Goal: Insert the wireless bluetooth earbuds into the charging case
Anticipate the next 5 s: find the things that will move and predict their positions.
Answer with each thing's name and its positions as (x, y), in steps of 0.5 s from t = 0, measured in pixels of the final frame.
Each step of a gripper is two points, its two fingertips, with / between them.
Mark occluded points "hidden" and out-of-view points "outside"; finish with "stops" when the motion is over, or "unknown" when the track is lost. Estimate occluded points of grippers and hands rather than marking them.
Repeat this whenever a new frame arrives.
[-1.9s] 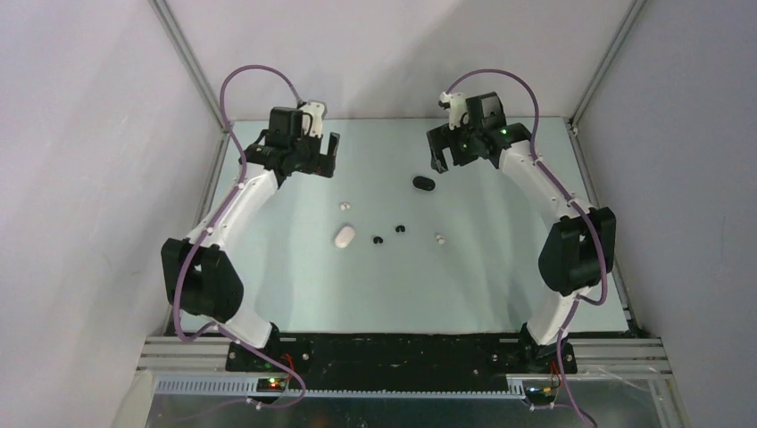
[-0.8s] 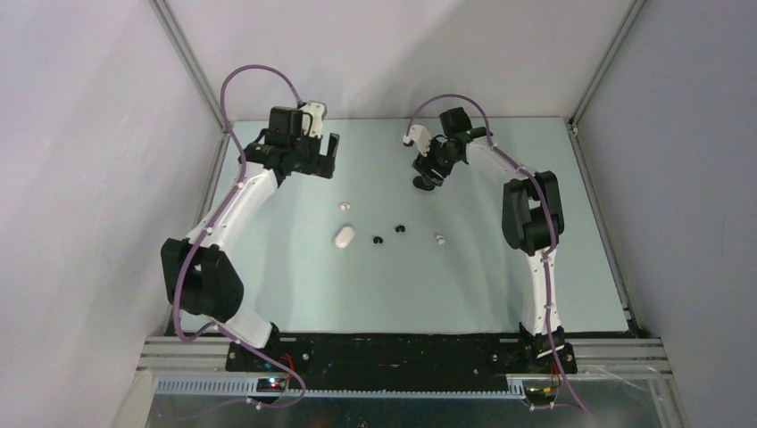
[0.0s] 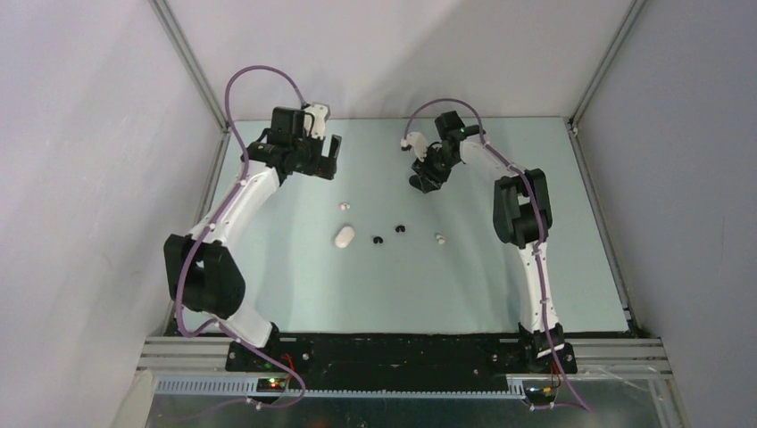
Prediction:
black charging case: (420, 182) (421, 149) (404, 139) (400, 136) (399, 135) (399, 133) (399, 130) (396, 129) (386, 127) (380, 133) (380, 148)
robot's left gripper: (304, 160)/(334, 169) (335, 144)/(349, 174) (375, 116)/(379, 147) (390, 131)/(391, 153) (396, 125)/(396, 151) (398, 125)/(398, 140) (395, 129)/(396, 135) (393, 131)/(394, 137) (381, 131)/(382, 135) (372, 144)/(375, 148) (375, 171)/(377, 175)
robot's right gripper: (425, 190)/(429, 182) (427, 159)/(428, 156) (411, 145)/(409, 147) (409, 144)/(406, 144) (406, 144)/(404, 145) (406, 140)/(403, 141) (408, 134)/(406, 135) (414, 122)/(409, 123) (415, 100)/(430, 86) (394, 126)/(398, 102) (400, 169)/(401, 155)

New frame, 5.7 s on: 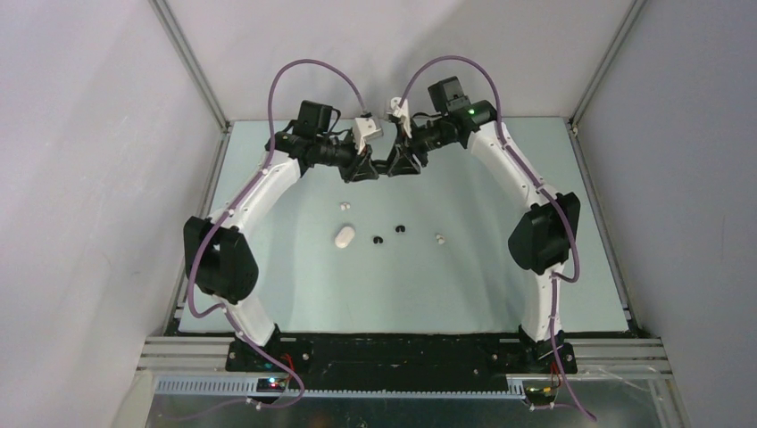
black charging case: (381, 167) (382, 158) (384, 150) (385, 141) stops
robot's left gripper: (377, 170)/(378, 175) (375, 170)/(377, 174) (367, 148)/(377, 164) (367, 132)/(375, 145) (380, 129)/(385, 134) (384, 131)/(386, 134) (384, 132)/(386, 135) (385, 134)/(387, 137) (385, 135)/(386, 138) (385, 136)/(386, 139) (378, 130)/(388, 140)
robot's right gripper: (388, 174)/(388, 162) (387, 175)/(387, 165) (387, 165)/(388, 159) (391, 136)/(391, 133) (386, 139)/(386, 136) (387, 139)/(386, 136) (386, 135)/(388, 130) (391, 124)/(394, 120) (391, 129)/(393, 124) stops

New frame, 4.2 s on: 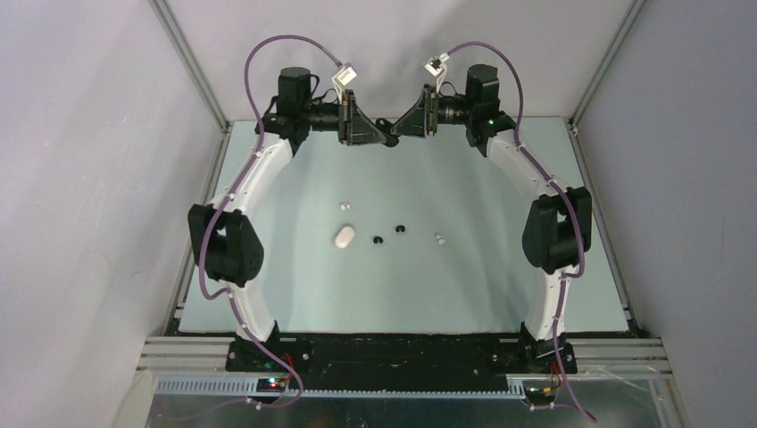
black charging case: (387, 132) (385, 133) (388, 141) (388, 161) (383, 177) (378, 182) (374, 181) stops
robot's left gripper: (385, 136)/(386, 138) (382, 133)/(387, 139) (371, 126)/(383, 138) (354, 117)/(369, 130) (357, 158)/(367, 162) (361, 167)/(368, 171) (367, 169)/(374, 173) stops
robot's right gripper: (391, 130)/(393, 127) (391, 132)/(391, 132) (393, 133)/(393, 133) (393, 151)/(393, 151) (384, 168)/(384, 168) (379, 173)/(379, 173) (376, 171)/(376, 171) stops

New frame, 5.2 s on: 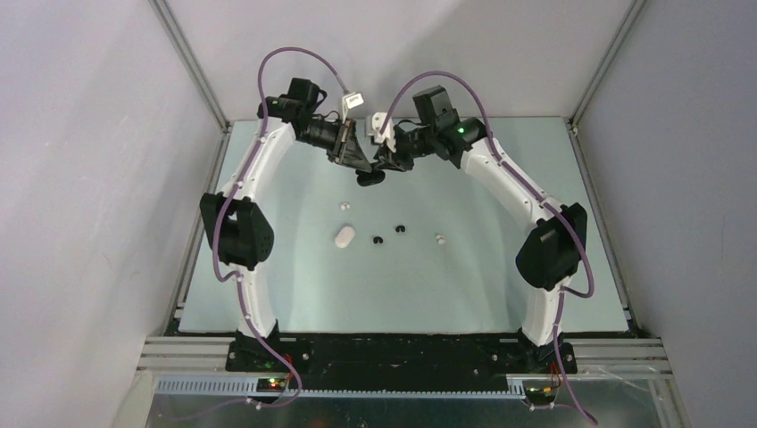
black charging case: (370, 176) (358, 169) (345, 175) (340, 183) (335, 191) (330, 199) (332, 202) (334, 204) (336, 205) (335, 207) (347, 198)
black earbud: (377, 240) (377, 240) (377, 240) (377, 240) (377, 240) (377, 240) (377, 240) (377, 240) (377, 241) (376, 242) (385, 220)
robot's left gripper: (370, 168)/(371, 169) (357, 162)/(357, 163) (343, 170)/(343, 170) (334, 173)/(334, 174) (325, 179)/(326, 179) (329, 190)/(329, 190) (331, 194)/(332, 194) stops
robot's right gripper: (375, 166)/(375, 159) (397, 148)/(400, 137) (390, 210)/(390, 202) (392, 192)/(393, 183) (381, 220)/(383, 211) (376, 235)/(378, 224) (377, 234)/(379, 225) (376, 239)/(378, 229) (377, 240)/(378, 234) (376, 242)/(376, 240) (387, 227)/(387, 227)

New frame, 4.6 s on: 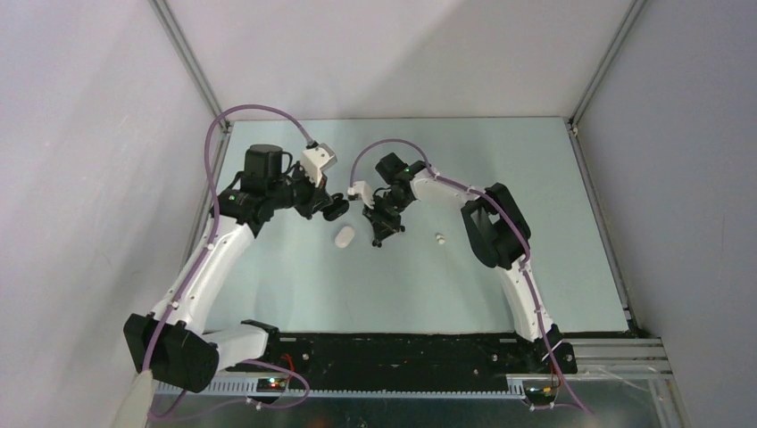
black charging case: (335, 207) (349, 196) (364, 186) (372, 187) (374, 187) stops
black earbud: (376, 242) (387, 215) (397, 189) (384, 193) hidden hidden hidden hidden hidden hidden (384, 186)
robot's left gripper: (332, 199)/(332, 199) (338, 193)/(338, 193) (362, 177)/(362, 178) (374, 177)/(374, 177) stops
robot's right gripper: (376, 241)/(376, 241) (393, 216)/(393, 216) (399, 186)/(399, 186) (384, 176)/(384, 176) (383, 176)/(383, 176) (383, 182)/(383, 182) (382, 183)/(382, 183) (383, 184)/(383, 184) (384, 185)/(384, 185) (383, 183)/(381, 177) (392, 178)/(391, 168)

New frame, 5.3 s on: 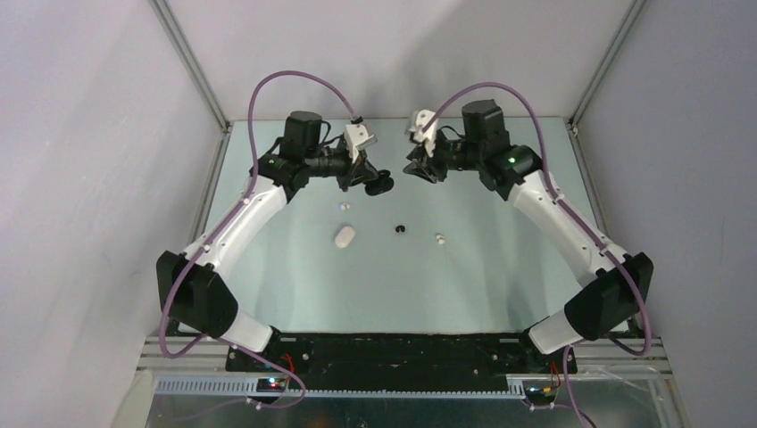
black charging case: (378, 183) (360, 190) (343, 197) (335, 209) (333, 212) stops
black earbud: (384, 184) (366, 190) (349, 197) (341, 209) (339, 212) stops
robot's left gripper: (378, 174)/(378, 174) (362, 182)/(362, 183) (340, 186)/(341, 187) (331, 200)/(331, 201) (329, 202)/(329, 203) stops
robot's right gripper: (404, 170)/(406, 160) (414, 207)/(416, 200) (404, 216)/(406, 210) (401, 219)/(404, 213) (400, 223)/(402, 218) (401, 224)/(403, 218) (402, 229)/(403, 224) (403, 233)/(404, 229) (401, 233)/(402, 231) stops

